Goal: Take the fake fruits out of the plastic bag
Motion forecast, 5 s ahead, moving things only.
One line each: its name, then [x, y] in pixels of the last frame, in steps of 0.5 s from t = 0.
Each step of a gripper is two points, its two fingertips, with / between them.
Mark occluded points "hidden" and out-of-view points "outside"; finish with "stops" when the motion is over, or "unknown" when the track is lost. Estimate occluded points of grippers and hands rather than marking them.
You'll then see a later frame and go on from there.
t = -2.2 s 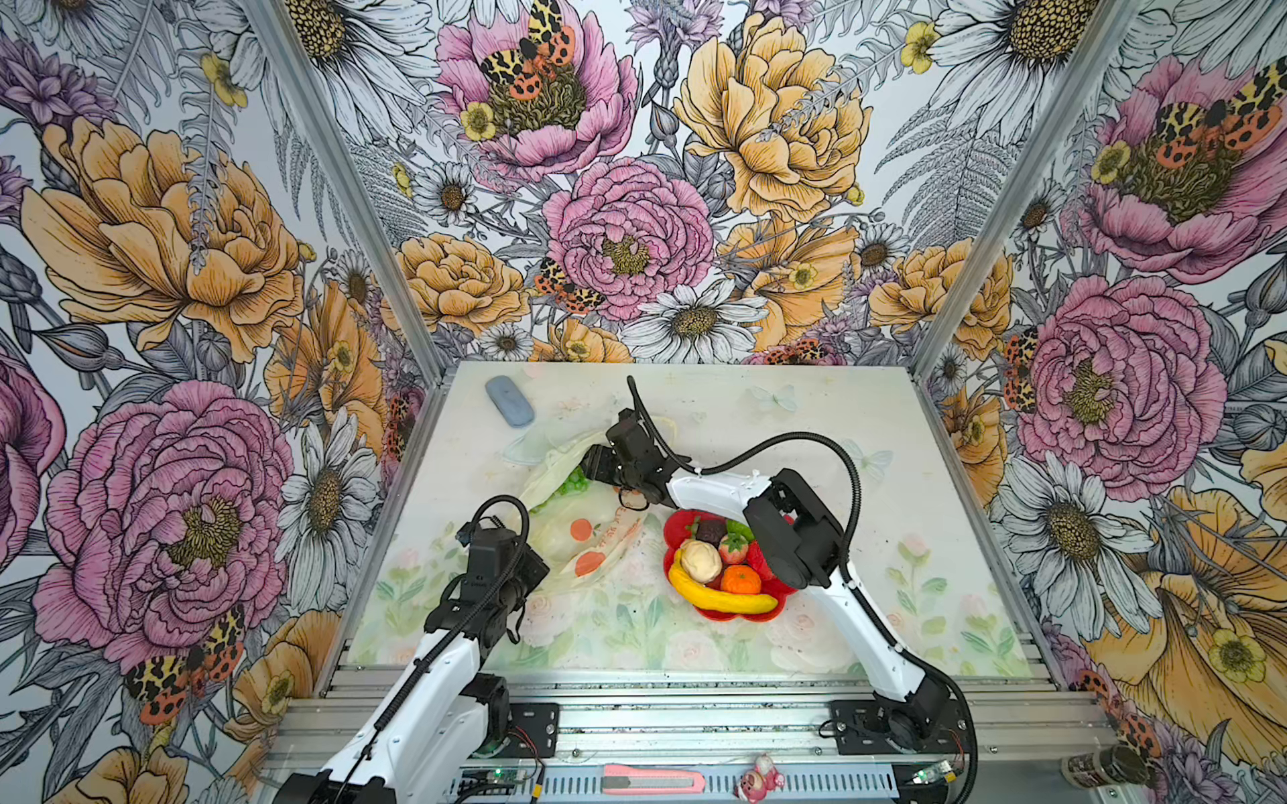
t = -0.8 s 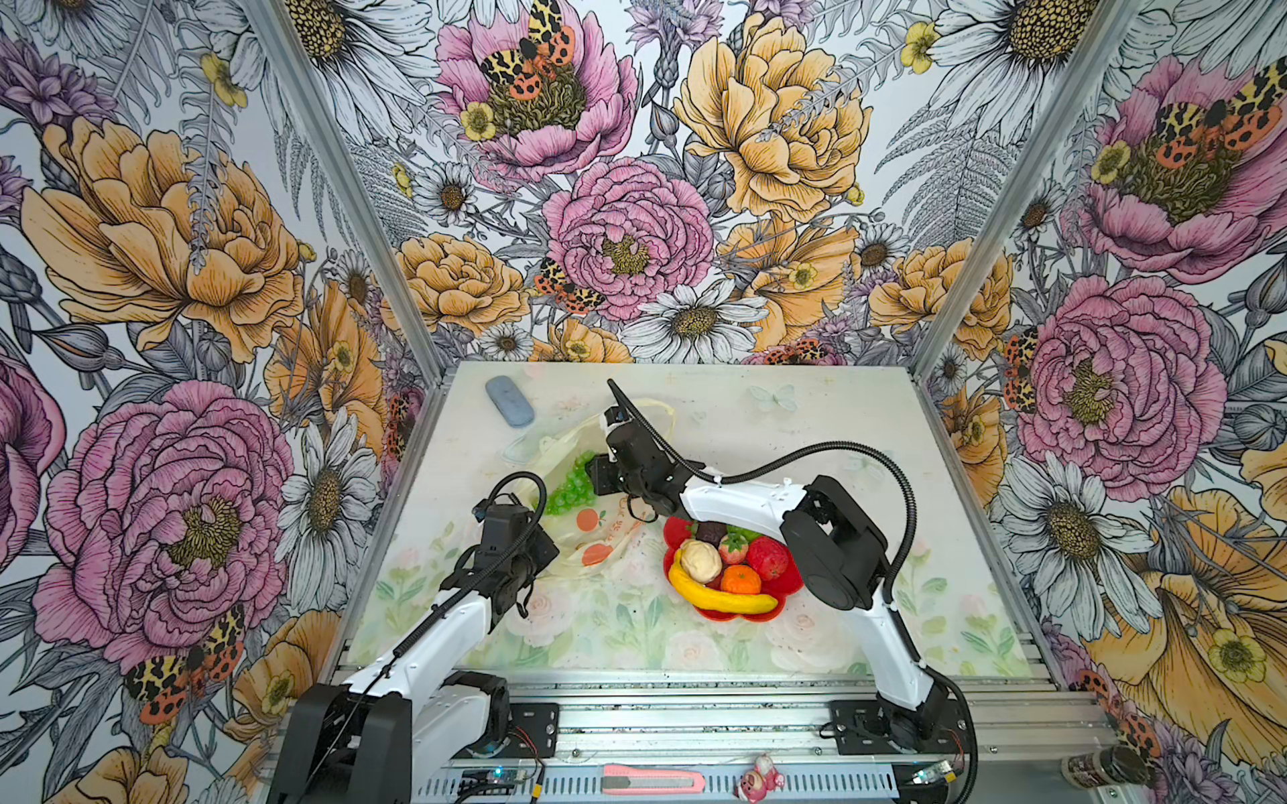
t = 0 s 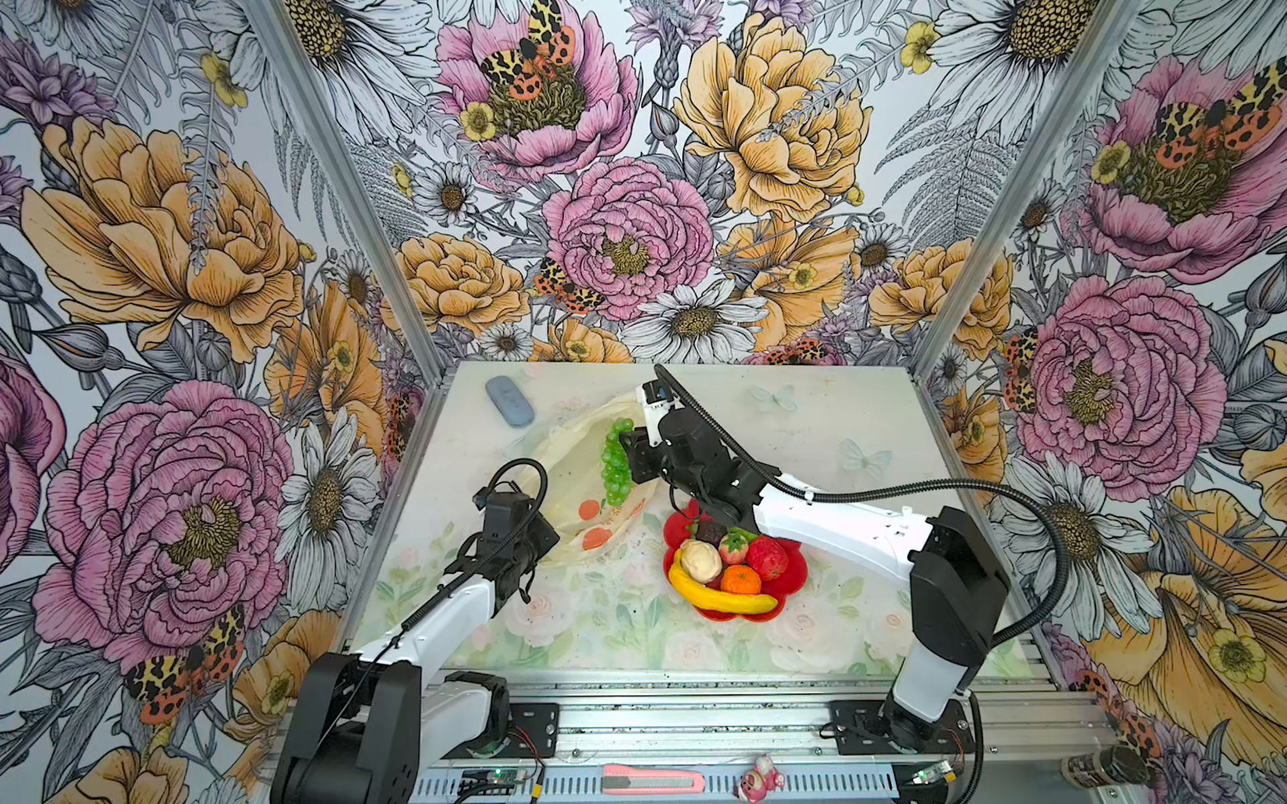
green grape bunch: [617, 462] [651, 467] [676, 489] [693, 505] [700, 513] stops
pale yellow plastic bag: [593, 482] [595, 478] [595, 474] [595, 474] [595, 474] [595, 474] [595, 474] [598, 472] [617, 455] [684, 419] [708, 410]
robot's left gripper: [543, 530]/[543, 530] [541, 530]/[541, 530] [539, 531]/[539, 531] [539, 532]/[539, 532] [539, 536]/[539, 536] [539, 537]/[539, 537] [539, 537]/[539, 537] [538, 538]/[538, 538] [558, 503]/[558, 503] [632, 434]/[632, 434] [655, 418]/[657, 418]
robot's right gripper: [622, 435]/[636, 431] [656, 443]/[670, 439] [679, 466]/[693, 463] [709, 481]/[722, 480] [727, 498]/[740, 498] [733, 501]/[748, 502] [734, 500]/[755, 501] [730, 495]/[763, 496] [759, 468]/[799, 473] [841, 490]/[875, 509] [827, 512]/[859, 532]

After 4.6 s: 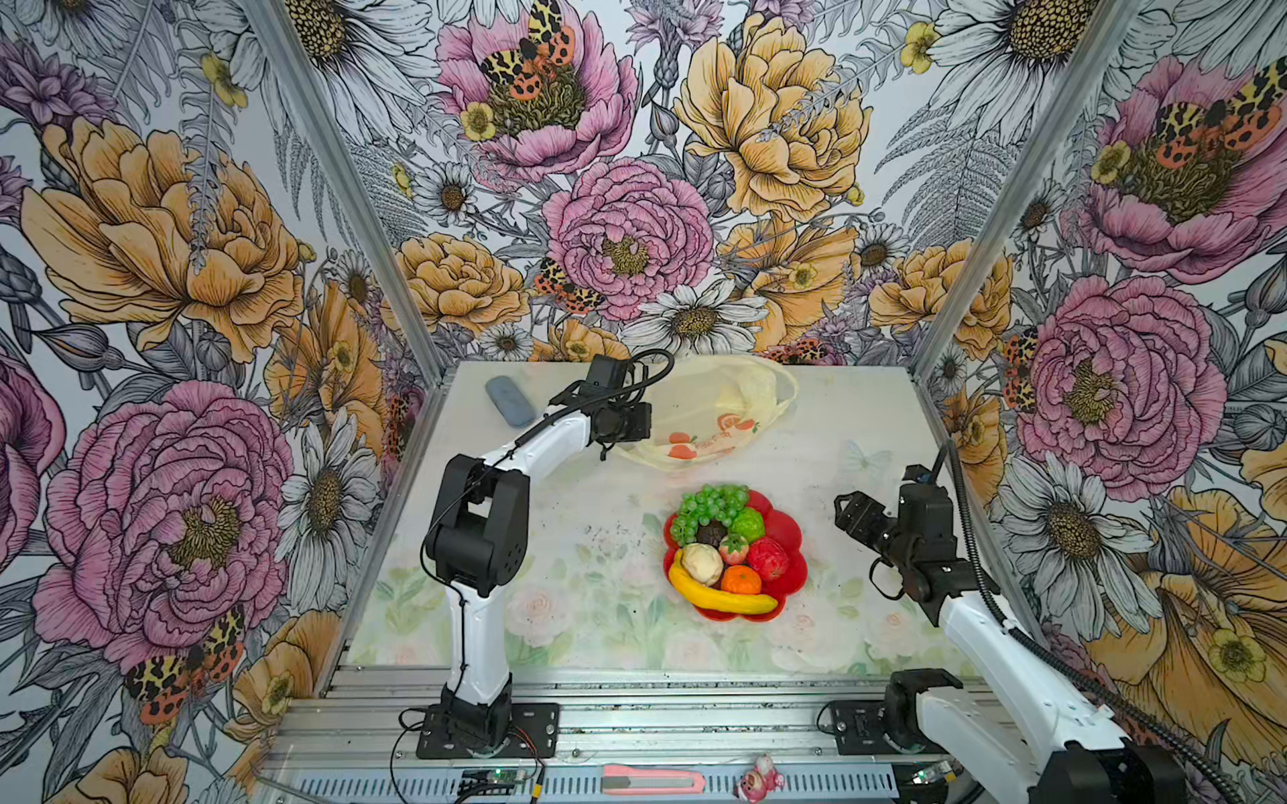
green grape bunch: [708, 509] [708, 509] [708, 509] [708, 509] [708, 509] [702, 506] [680, 500] [646, 492] stops
red scalloped bowl of fruit: [734, 555] [734, 555] [734, 555] [734, 555] [734, 555] [728, 551] [711, 540] [684, 523] stops
robot's left gripper: [647, 426]/[647, 426] [652, 412]/[658, 412] [620, 413]/[661, 412] [590, 420]/[637, 412] [566, 482]/[612, 472] [553, 489]/[598, 477] [544, 496]/[588, 482] [540, 497]/[585, 483] [533, 495]/[580, 480] [502, 454]/[554, 438] [470, 489]/[522, 479]
robot's right gripper: [836, 500]/[869, 519] [823, 513]/[860, 536] [816, 515]/[854, 538] [791, 549]/[829, 573] [778, 568]/[814, 596] [758, 559]/[790, 590] [727, 528]/[758, 557] [702, 504]/[734, 529] [733, 494]/[769, 515] [799, 449]/[851, 457] [853, 476]/[909, 484]

